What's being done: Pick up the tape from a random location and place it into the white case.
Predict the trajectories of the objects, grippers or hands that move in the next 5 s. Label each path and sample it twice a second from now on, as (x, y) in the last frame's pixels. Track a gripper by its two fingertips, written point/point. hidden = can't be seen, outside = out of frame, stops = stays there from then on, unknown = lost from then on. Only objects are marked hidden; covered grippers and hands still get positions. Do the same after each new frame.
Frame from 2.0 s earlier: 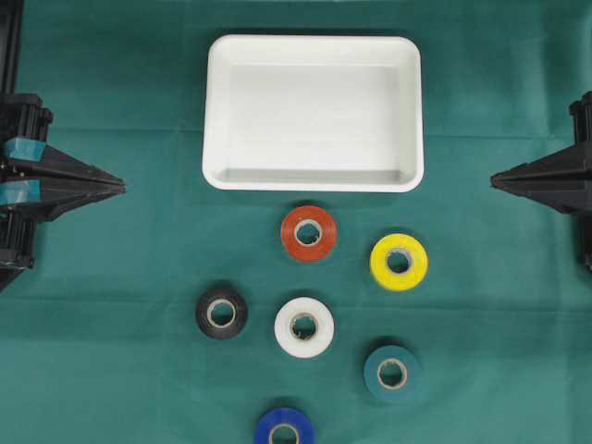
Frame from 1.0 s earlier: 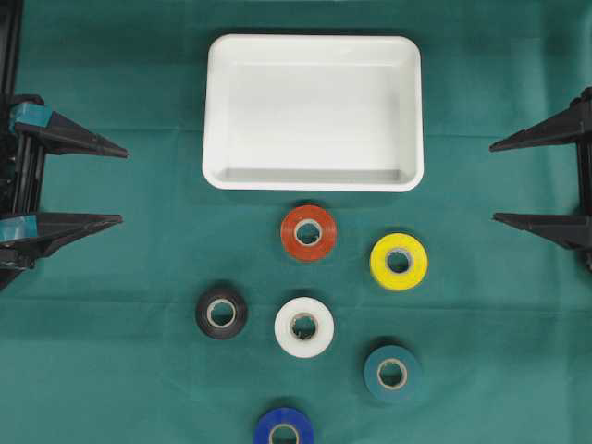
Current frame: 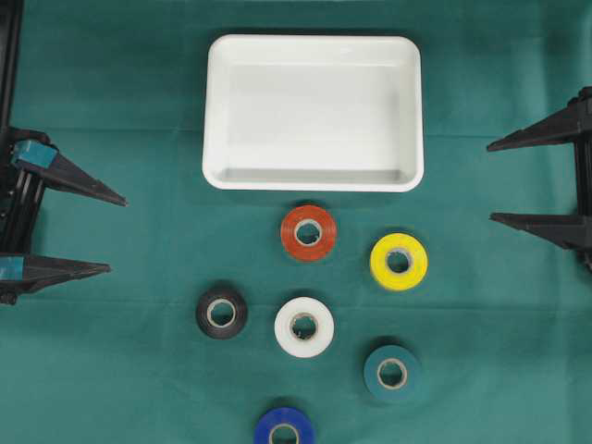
robot's left gripper: (128, 194)/(105, 279) (172, 205)/(151, 289) (259, 239)/(237, 326) (316, 254)/(296, 342) (316, 265)/(299, 345) (316, 267)/(301, 344) (315, 267)/(300, 344) (315, 267)/(300, 343) (317, 272)/(303, 345) (321, 281)/(308, 347) (317, 283)/(306, 344)
robot's right gripper: (501, 225)/(493, 141) (494, 225)/(486, 142) (493, 226)/(485, 143) (491, 226)/(483, 144) (489, 227)/(481, 145) (488, 228)/(480, 146) (484, 229)/(476, 148) (483, 230)/(475, 149) (482, 230)/(475, 149) (479, 231)/(471, 151) (476, 232)/(469, 152)

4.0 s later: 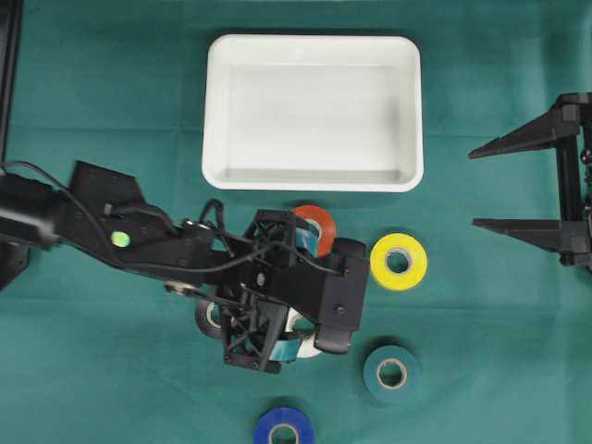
white tape roll: (304, 327) (304, 327) (304, 327) (304, 327) (303, 327) (296, 329) (290, 330) (286, 329) (279, 328) stops
robot's left gripper: (317, 272)/(303, 345) (321, 281)/(308, 347) (317, 283)/(306, 344) (316, 284)/(305, 344) (307, 305)/(305, 319) (303, 304)/(300, 318) (299, 299)/(296, 315) (299, 293)/(295, 310) (292, 286)/(287, 305) stops

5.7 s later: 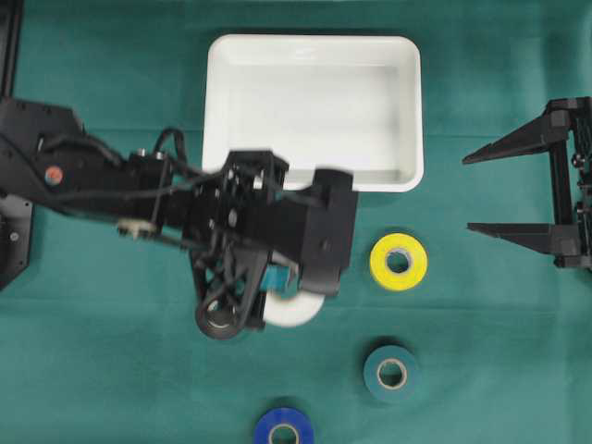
white tape roll: (290, 291) (306, 186) (312, 144) (318, 103) (324, 84) (321, 85) (319, 89) (317, 97) (314, 108) (311, 113) (311, 119)
robot's left gripper: (298, 251)/(295, 270) (308, 149)/(308, 167) (297, 67)/(301, 84) (300, 52)/(305, 69) (322, 49)/(326, 66) (319, 50)/(323, 67) (317, 52)/(321, 68) (315, 70)/(319, 86) (315, 85)/(318, 99) (307, 94)/(311, 106) (309, 93)/(313, 106)

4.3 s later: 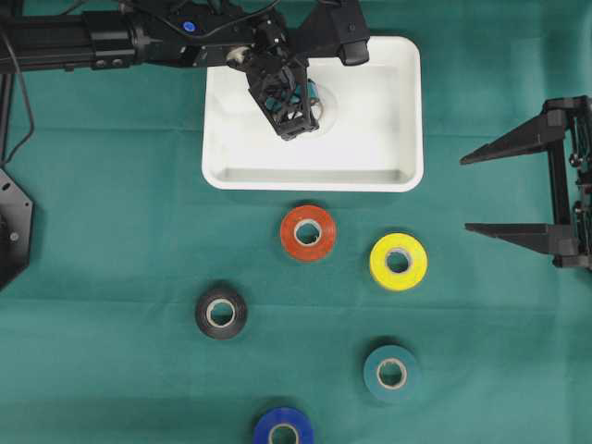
white tape roll: (311, 110) (311, 116) (311, 122) stops
robot's left gripper: (308, 87)/(312, 100) (309, 93)/(313, 106) (304, 75)/(318, 124) (302, 78)/(316, 124) (307, 46)/(321, 99) (319, 72)/(327, 128) (337, 177)/(330, 236) (315, 173)/(308, 233) (252, 147)/(245, 217) (158, 133)/(152, 208) (138, 154)/(133, 222)

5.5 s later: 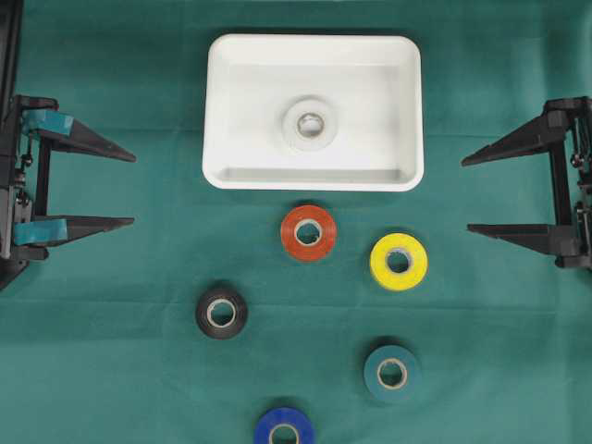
robot's right gripper: (474, 233)/(466, 156) (474, 233)/(466, 156) (459, 235)/(452, 158) (392, 236)/(387, 159) (334, 238)/(331, 162) (329, 242)/(328, 172) (327, 245)/(328, 177) (327, 245)/(328, 177) (327, 244)/(328, 177) (318, 253)/(320, 189) (309, 266)/(312, 207)

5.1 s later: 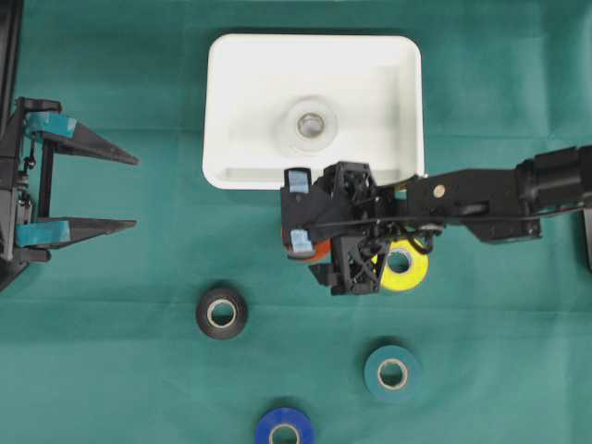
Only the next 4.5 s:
red tape roll: (308, 233) (308, 233) (308, 233) (308, 233) (308, 231) (306, 221) (306, 205) (307, 193) stops
robot's right gripper: (306, 272)/(308, 213) (305, 281)/(308, 225) (306, 276)/(308, 231) (307, 265)/(308, 242) (306, 265)/(307, 242) (303, 257)/(304, 234) (303, 242)/(304, 216) (309, 230)/(310, 202) stops

